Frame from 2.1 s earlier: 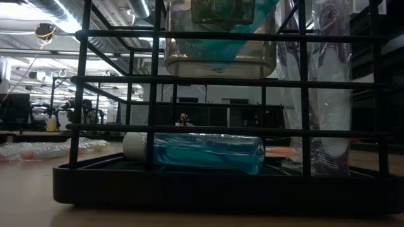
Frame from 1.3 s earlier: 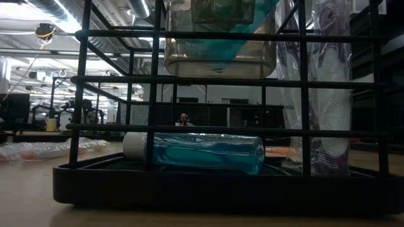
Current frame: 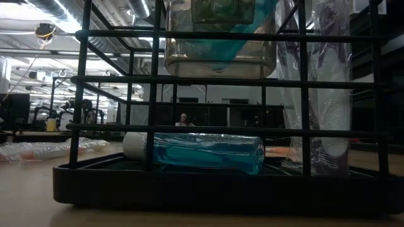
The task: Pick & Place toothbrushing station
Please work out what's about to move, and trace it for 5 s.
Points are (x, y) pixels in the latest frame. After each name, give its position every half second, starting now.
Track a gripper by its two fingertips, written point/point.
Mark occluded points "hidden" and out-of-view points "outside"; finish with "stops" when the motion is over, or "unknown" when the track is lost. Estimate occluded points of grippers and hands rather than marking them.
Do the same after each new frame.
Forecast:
wrapped purple toothbrush: hidden hidden (322, 18) (321, 57) (317, 81) (318, 85) stops
wrapped purple and white toothbrush: (331, 83) (331, 83) (333, 83) (336, 83) (339, 84) stops
blue mouthwash bottle: (240, 22) (240, 22) (240, 22) (237, 21) (237, 21) (240, 22) (240, 22) (240, 22) (240, 22) (236, 22) (229, 20)
blue mouthwash bottle: hidden hidden hidden hidden hidden hidden hidden hidden hidden (211, 3) (206, 11)

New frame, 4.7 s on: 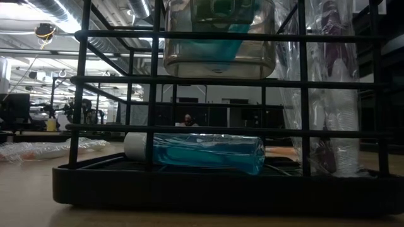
blue mouthwash bottle: (210, 6) (203, 14) (193, 20) stops
wrapped orange toothbrush: hidden hidden hidden hidden hidden hidden hidden hidden (165, 66) hidden (139, 8)
robot's left gripper: outside outside outside (207, 19)/(214, 14) (168, 95)/(176, 91) (157, 121)/(168, 117) (162, 143)/(173, 138) (180, 107)/(181, 107) outside outside outside

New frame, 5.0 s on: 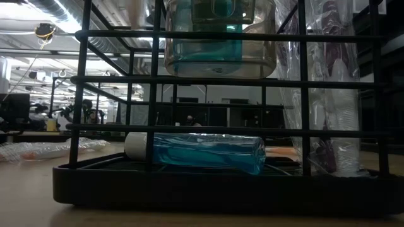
wrapped orange toothbrush: (139, 8) (116, 77) stops
wrapped orange toothbrush: (268, 151) (268, 151) (268, 151) (268, 151) (268, 151) (268, 151) (268, 151) (262, 130) hidden hidden hidden
robot's left gripper: outside (119, 11)/outside outside outside outside outside outside outside outside outside outside
robot's right gripper: outside outside outside outside/(274, 1) (252, 117)/(259, 122) (255, 143)/(260, 144) (260, 152)/(266, 152) (244, 143)/(245, 144) outside outside outside

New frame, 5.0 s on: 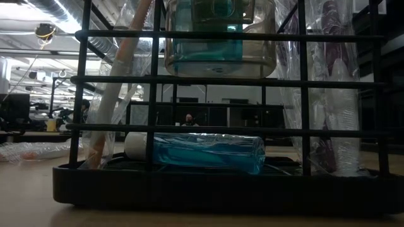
wrapped orange toothbrush: hidden hidden hidden (132, 15) (135, 37) (121, 59) (92, 101) (66, 148) stops
robot's left gripper: outside outside outside outside outside outside outside outside (121, 20)/(131, 10) (143, 104)/(159, 95) (145, 153)/(163, 144)

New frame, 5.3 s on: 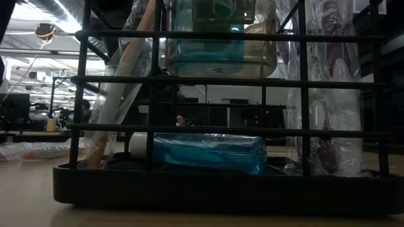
robot's left gripper: (157, 163)/(172, 158) (159, 168)/(165, 167) (172, 159)/(172, 159) (208, 39)/(208, 39) outside outside outside outside (133, 8)/(135, 4) (81, 103)/(88, 102) (77, 133)/(90, 132)

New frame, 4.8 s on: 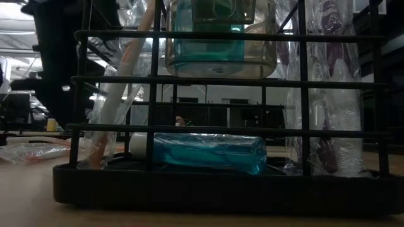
wrapped orange toothbrush: (121, 77) (121, 77) (121, 77) (121, 77) (121, 77) (121, 77) (121, 77) (121, 77) (124, 77) (127, 78) (129, 78)
wrapped orange toothbrush: (64, 143) (63, 143) (25, 146) hidden hidden hidden hidden hidden hidden hidden hidden
wrapped orange toothbrush: (53, 151) (53, 151) (62, 146) (169, 102) hidden hidden (144, 9) (133, 37) (132, 57) (134, 73) (135, 85)
robot's left gripper: (71, 130)/(81, 129) (79, 137)/(92, 136) (93, 148)/(96, 147) (173, 91)/(174, 91) outside outside outside outside outside outside outside

